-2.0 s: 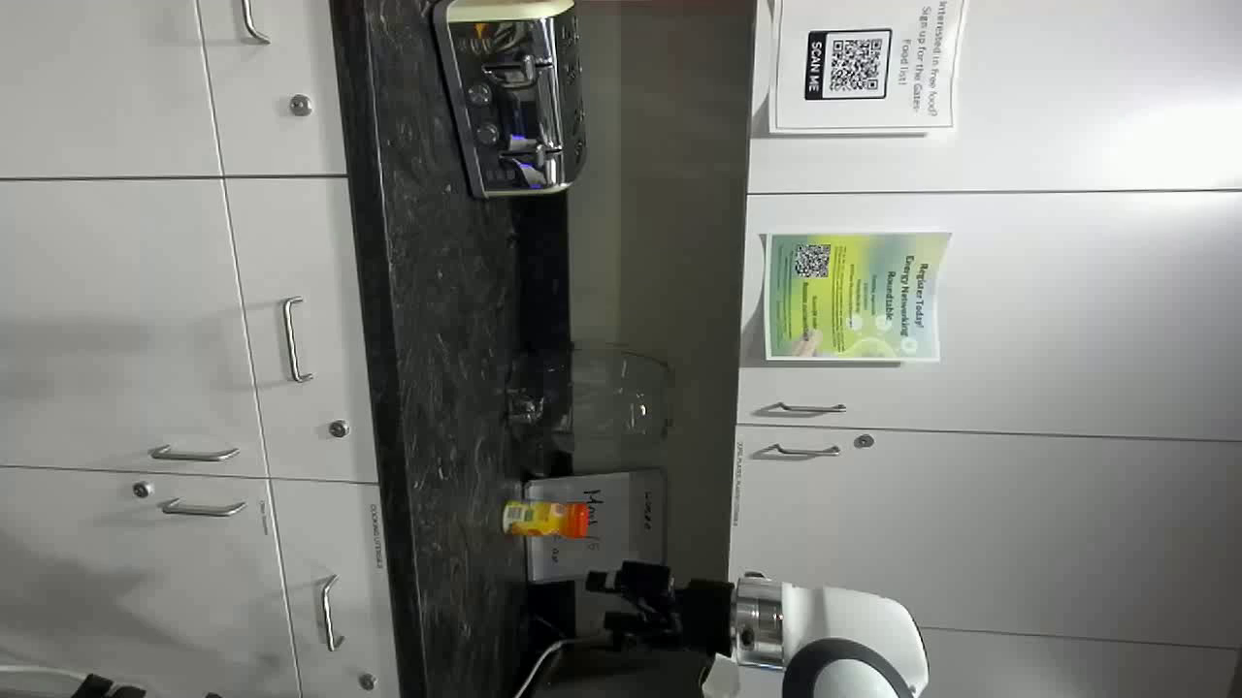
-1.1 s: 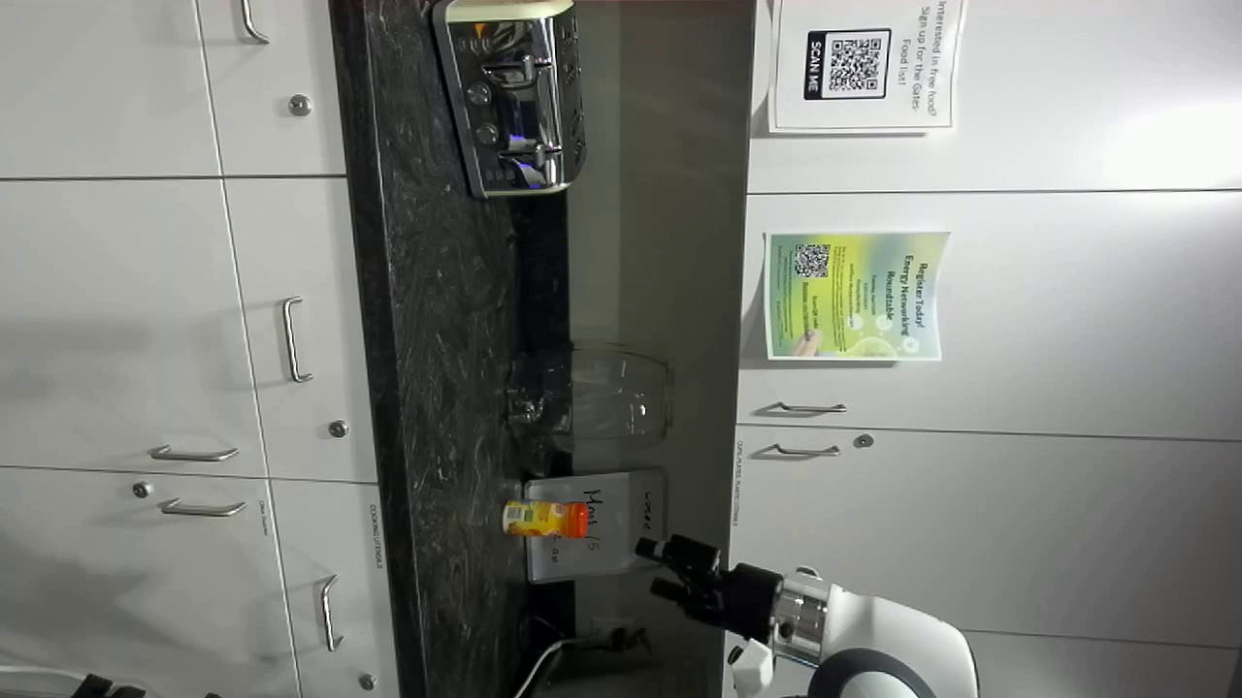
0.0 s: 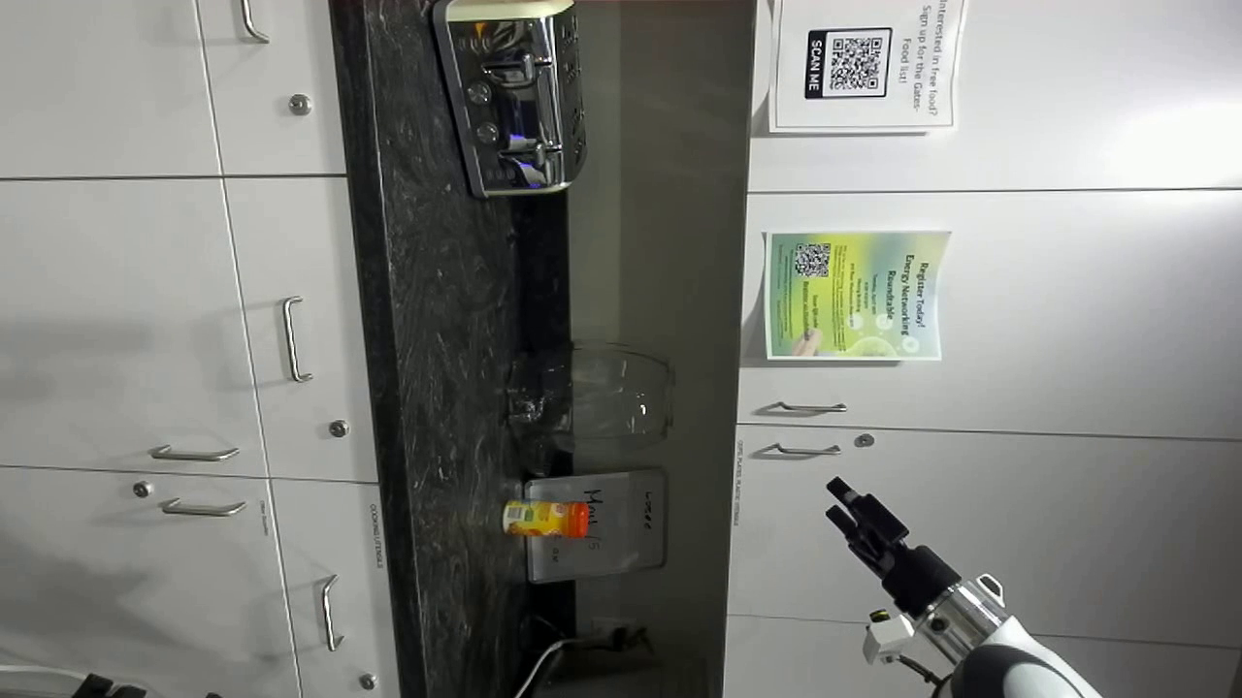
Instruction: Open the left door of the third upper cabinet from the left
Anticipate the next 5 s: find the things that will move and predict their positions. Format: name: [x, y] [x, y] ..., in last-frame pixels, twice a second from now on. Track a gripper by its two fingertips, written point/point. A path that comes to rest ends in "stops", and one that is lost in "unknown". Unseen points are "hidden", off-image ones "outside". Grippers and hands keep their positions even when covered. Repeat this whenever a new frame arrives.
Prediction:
gripper: [831, 509]/[832, 483] [832, 505]/[832, 480] [842, 503]/[844, 475] [845, 486]/[851, 463] [835, 463]/[839, 443] [826, 443]/[829, 424] [825, 431]/[827, 414] [822, 419]/[825, 401] [812, 406]/[816, 390] stops

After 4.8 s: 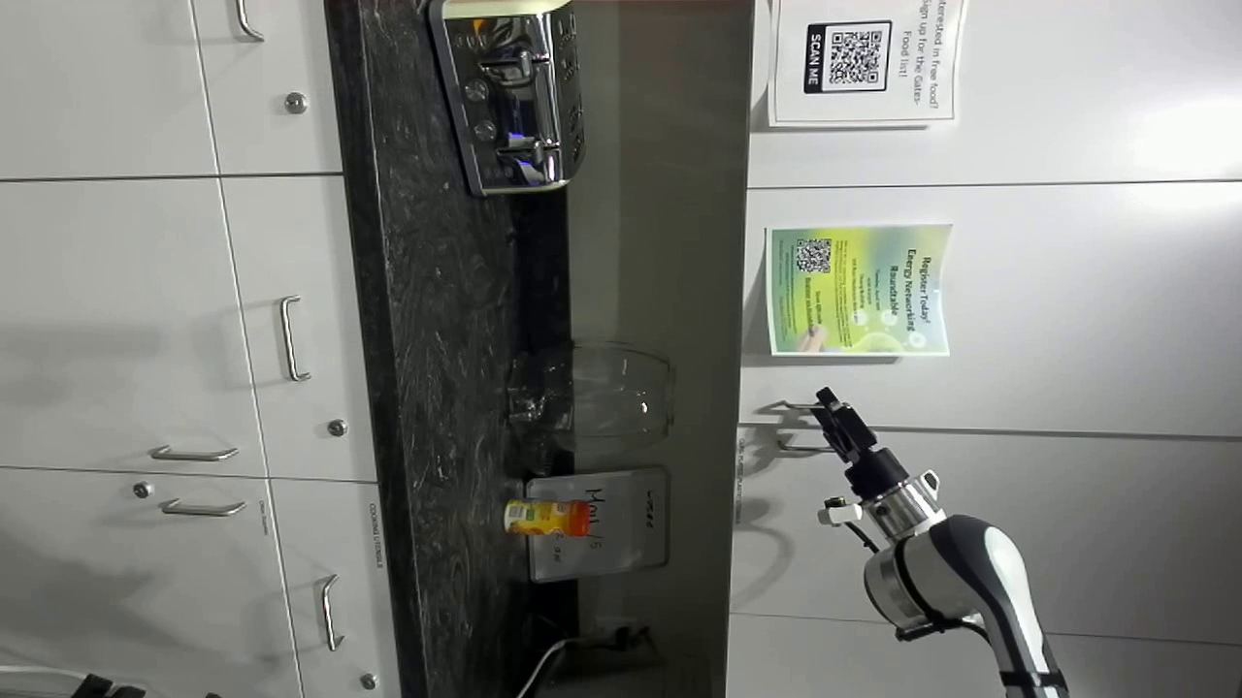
white cabinet door with green flyer: [996, 310] [997, 310] [998, 310] [999, 310] [999, 310] [999, 310] [1001, 310] [1001, 310] [1003, 309] [1005, 299] [1007, 284]
gripper: [815, 404]/[820, 391] [818, 402]/[822, 391] [822, 402]/[824, 390] [825, 399]/[819, 377] [825, 397]/[816, 371] [828, 398]/[816, 371] [833, 399]/[818, 371] [842, 398]/[823, 371] [860, 391]/[835, 364] [883, 360]/[846, 333] [898, 326]/[846, 292]

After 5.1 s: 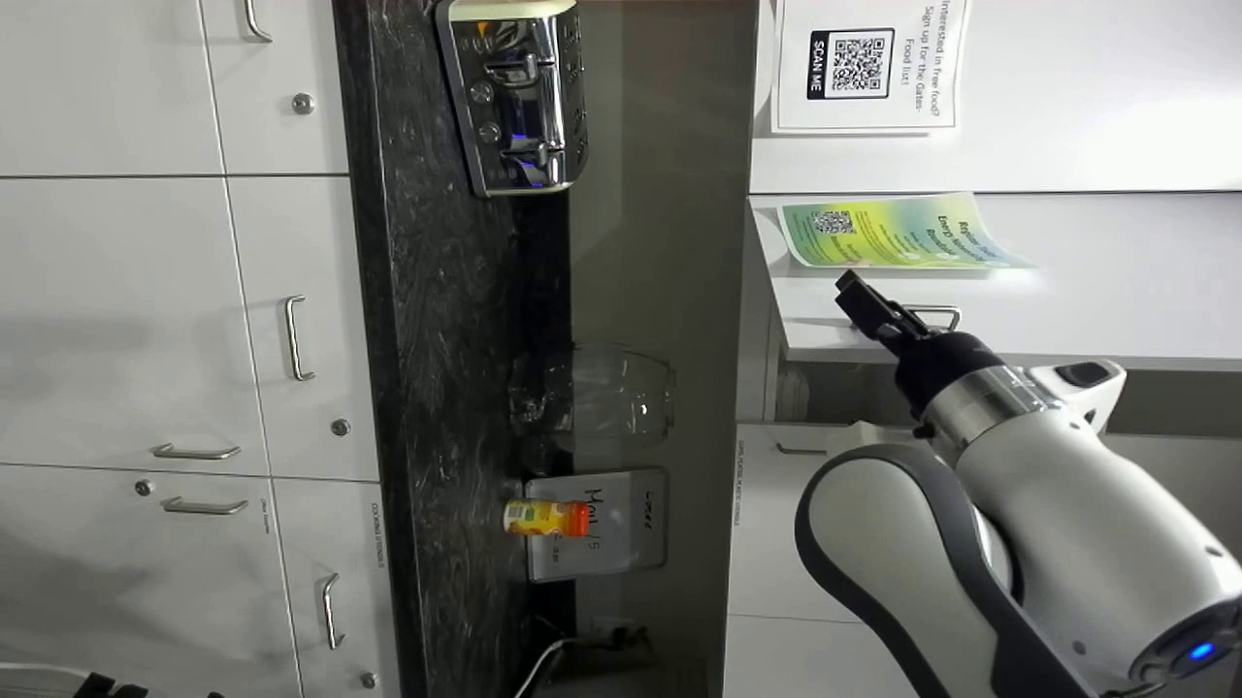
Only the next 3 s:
white cabinet door with green flyer: [1007, 279] [1009, 241] [1010, 205] [1011, 168] [1011, 142] stops
gripper: [903, 311]/[848, 276] [921, 237]/[850, 211] [983, 144]/[888, 121] [1047, 217]/[968, 185] [1062, 336]/[1026, 293] [1006, 362]/[998, 323] [996, 362]/[993, 324]

